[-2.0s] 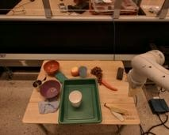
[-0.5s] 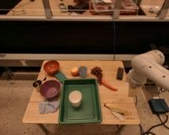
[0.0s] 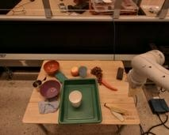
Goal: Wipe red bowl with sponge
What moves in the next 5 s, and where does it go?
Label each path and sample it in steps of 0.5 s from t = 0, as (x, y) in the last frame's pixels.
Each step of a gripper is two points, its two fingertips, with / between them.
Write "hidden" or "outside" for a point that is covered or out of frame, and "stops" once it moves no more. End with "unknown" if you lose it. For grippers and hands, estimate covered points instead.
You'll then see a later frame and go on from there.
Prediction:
robot's right gripper: (129, 96)/(125, 80) (129, 96)/(125, 80) (129, 96)/(125, 80) (129, 92)/(128, 76) (124, 88)/(119, 72) (121, 93)/(107, 79) (120, 96)/(104, 84) (114, 89)/(96, 83) (106, 78)/(88, 76) (108, 80)/(90, 80) (100, 77)/(85, 85)

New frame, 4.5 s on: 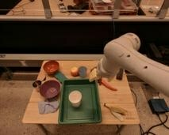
robot's right gripper: (108, 80)/(90, 80) (100, 77)/(85, 85) (98, 76)/(84, 86) (95, 71)/(81, 81) (86, 60)/(77, 67) (81, 55)/(70, 64) (81, 54)/(70, 64) (67, 54)/(56, 63) (57, 60)/(47, 70) (61, 64)/(51, 72) (60, 70)/(50, 79)

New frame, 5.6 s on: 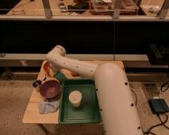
green sponge: (61, 77) (61, 77) (61, 77) (61, 77) (62, 77) (66, 68) (66, 56) (62, 47) (58, 45) (57, 45) (53, 53)
robot's right gripper: (62, 68)/(52, 77) (63, 69)/(53, 77) (64, 72)/(55, 80) (65, 74)/(55, 82) (62, 77)/(59, 80) (65, 70)/(64, 71) (67, 58)/(66, 58) (61, 49)/(60, 49) (59, 48)/(59, 48) (57, 49)/(56, 49) (53, 56)/(52, 56)

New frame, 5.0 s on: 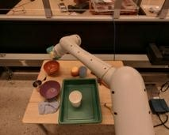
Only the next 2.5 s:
green sponge: (53, 53) (53, 57) (52, 61) (51, 62) (52, 62) (53, 62)
robot's right gripper: (53, 56)/(52, 56) (51, 59)/(50, 60) (51, 63)/(51, 63) (51, 64)/(50, 64) (52, 64)/(51, 65) (52, 63)/(52, 64)

